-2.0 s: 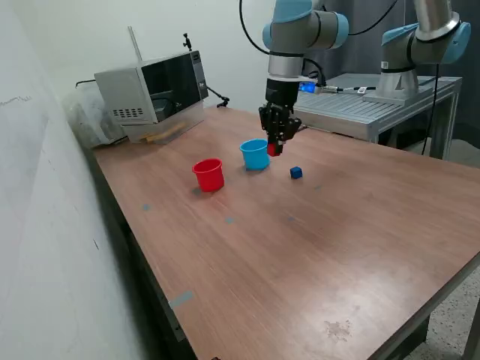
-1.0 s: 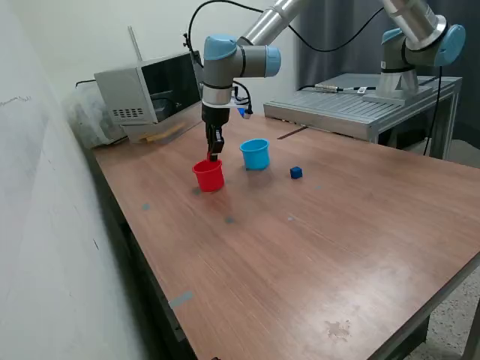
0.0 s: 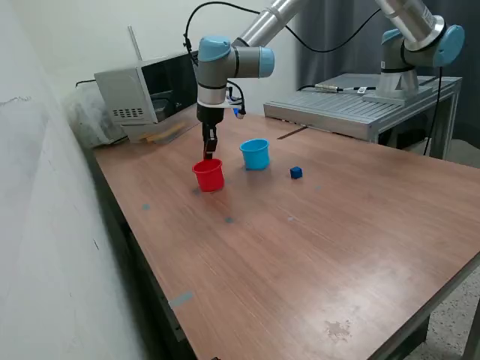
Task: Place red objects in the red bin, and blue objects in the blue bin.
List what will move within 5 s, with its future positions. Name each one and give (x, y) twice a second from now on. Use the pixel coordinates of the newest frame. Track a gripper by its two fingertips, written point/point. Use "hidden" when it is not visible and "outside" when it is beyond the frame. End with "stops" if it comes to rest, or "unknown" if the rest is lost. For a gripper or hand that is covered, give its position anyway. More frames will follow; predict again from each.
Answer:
gripper: (209, 155)/(209, 155) (208, 143)/(212, 158) (229, 119)/(235, 133) (271, 114)/(283, 127) (294, 128)/(309, 141) (300, 151)/(315, 165) (297, 160)/(312, 175) (292, 162)/(307, 176) (292, 163)/(309, 176) (291, 162)/(307, 175) (289, 161)/(305, 174)

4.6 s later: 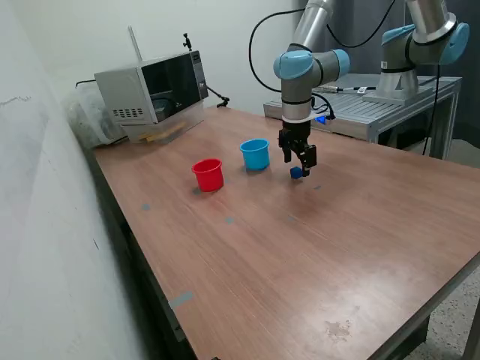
blue cube: (296, 173) (296, 173) (296, 173) (296, 173) (296, 173) (296, 173) (289, 164) (276, 149) (264, 137) (256, 133) hidden
gripper: (290, 162)/(307, 175) (289, 161)/(305, 174) (289, 162)/(306, 175) (290, 163)/(307, 175) (290, 163)/(306, 175) (297, 172)/(297, 172) (299, 172)/(299, 172) (287, 152)/(287, 152) (264, 136)/(264, 136) (258, 133)/(258, 133) (257, 124)/(266, 133)

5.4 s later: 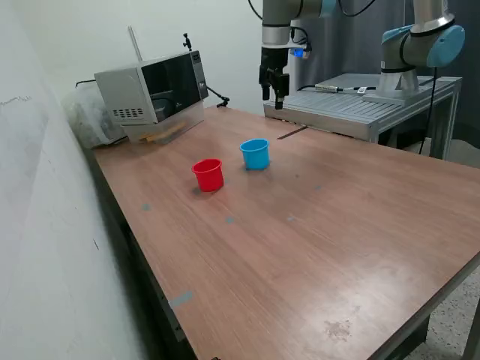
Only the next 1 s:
gripper: (267, 101)/(279, 109) (306, 54)/(324, 59) (355, 31)/(379, 32)

